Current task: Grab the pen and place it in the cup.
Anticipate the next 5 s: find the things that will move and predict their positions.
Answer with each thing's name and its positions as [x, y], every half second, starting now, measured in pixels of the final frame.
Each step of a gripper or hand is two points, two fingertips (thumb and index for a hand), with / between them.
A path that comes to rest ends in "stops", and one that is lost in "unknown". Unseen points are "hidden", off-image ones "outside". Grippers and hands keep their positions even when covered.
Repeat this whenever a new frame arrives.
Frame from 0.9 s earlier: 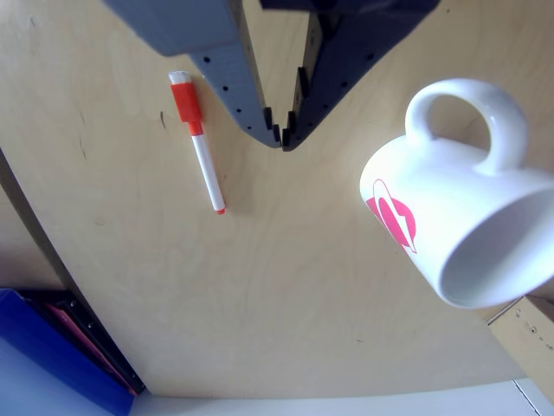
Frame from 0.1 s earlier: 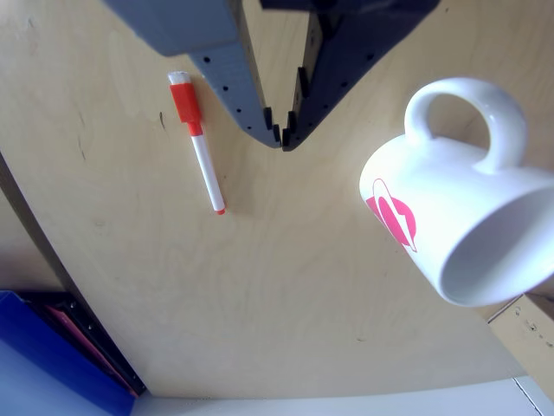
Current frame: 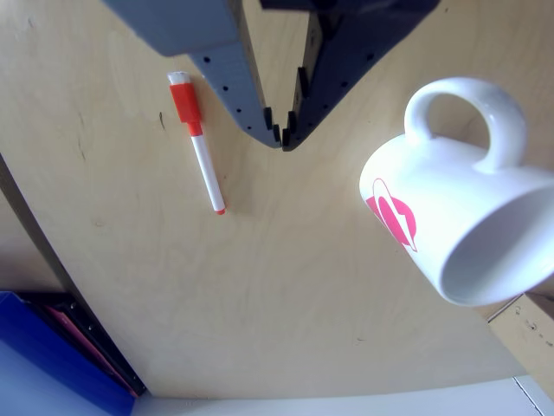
white marker pen with red cap: [198, 142] [199, 142] [200, 143] [222, 143] [245, 136] [253, 131] [255, 127] [267, 123] [262, 126] [270, 129] [274, 131]
gray and black gripper: [280, 146]/[285, 149] [280, 146]/[285, 149] [280, 146]/[285, 149] [280, 146]/[285, 149] [253, 150]/[285, 149] [235, 153]/[285, 149] [235, 153]/[285, 149] [236, 153]/[285, 149] [237, 153]/[285, 149] [256, 150]/[285, 149] [264, 149]/[285, 149]

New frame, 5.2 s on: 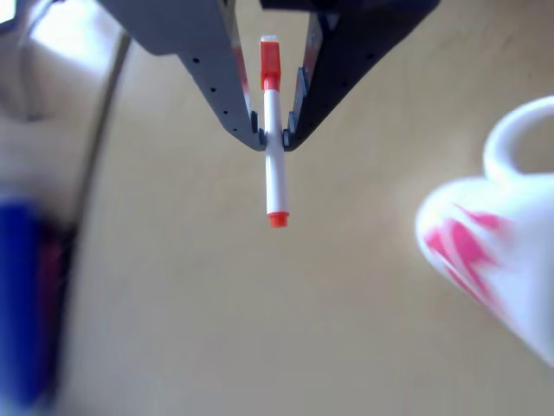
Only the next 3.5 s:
white marker pen with red cap: [274, 131] [274, 131] [274, 131] [274, 131] [274, 131] [274, 131] [274, 131] [271, 105]
human hand with bracelet: outside outside outside outside [523, 287]/[499, 313] [524, 295]/[499, 320] [539, 287]/[518, 310] [547, 269]/[533, 292]

